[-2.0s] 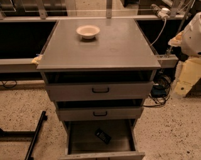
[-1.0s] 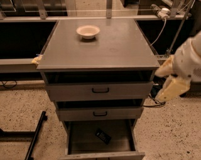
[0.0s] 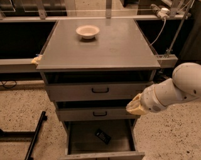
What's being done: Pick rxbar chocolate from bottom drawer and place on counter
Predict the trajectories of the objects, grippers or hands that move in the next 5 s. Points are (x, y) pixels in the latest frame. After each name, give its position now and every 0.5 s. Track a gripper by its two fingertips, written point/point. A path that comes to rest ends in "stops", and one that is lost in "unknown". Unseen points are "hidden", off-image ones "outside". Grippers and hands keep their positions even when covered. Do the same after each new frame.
robot gripper: (127, 107)/(127, 110) (119, 112)/(119, 115) (112, 118)/(112, 121) (107, 123)/(107, 126) (107, 128)/(107, 130) (107, 132)/(107, 135) (107, 138)/(107, 140) (106, 141)/(106, 143) (106, 141)/(106, 143) (107, 140)/(107, 142) (107, 138)/(108, 140)

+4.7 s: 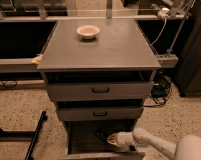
robot gripper: (107, 139)/(107, 141) (107, 137)/(108, 140) (107, 134)/(107, 137) (106, 132)/(106, 136) (105, 129)/(104, 138) (104, 127)/(102, 140) (103, 127)/(101, 142) (103, 128)/(101, 142) (104, 129)/(102, 143) (104, 130)/(102, 143) (104, 131)/(102, 142)

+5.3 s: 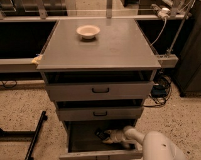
black rxbar chocolate bar: (103, 135) (104, 136) (105, 136) (107, 136) (109, 137) (114, 133) (118, 125) (119, 123) (120, 118) (122, 107) (125, 92)
robot gripper: (104, 132)/(102, 142) (105, 132)/(104, 141) (106, 133)/(105, 141) (108, 133)/(107, 141) (110, 133)/(109, 142) (115, 129)/(115, 138) (119, 121)/(119, 131) (119, 118)/(119, 128) (121, 113)/(121, 123) (125, 102)/(125, 111) (130, 88)/(130, 92)

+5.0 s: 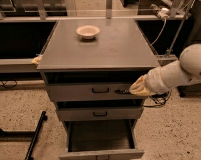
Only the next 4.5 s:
black rxbar chocolate bar: (125, 92) (127, 62) (125, 50) (122, 47) (119, 43) (112, 44) (109, 49) (108, 52) (108, 53) (109, 54)
robot gripper: (130, 88)/(130, 92) (134, 55)/(134, 61) (133, 43)/(133, 48) (130, 40)/(129, 45) (126, 38)/(126, 42) (118, 39)/(118, 43) (114, 44)/(114, 48) (113, 47)/(113, 53) (112, 45)/(113, 56) (112, 43)/(114, 59)

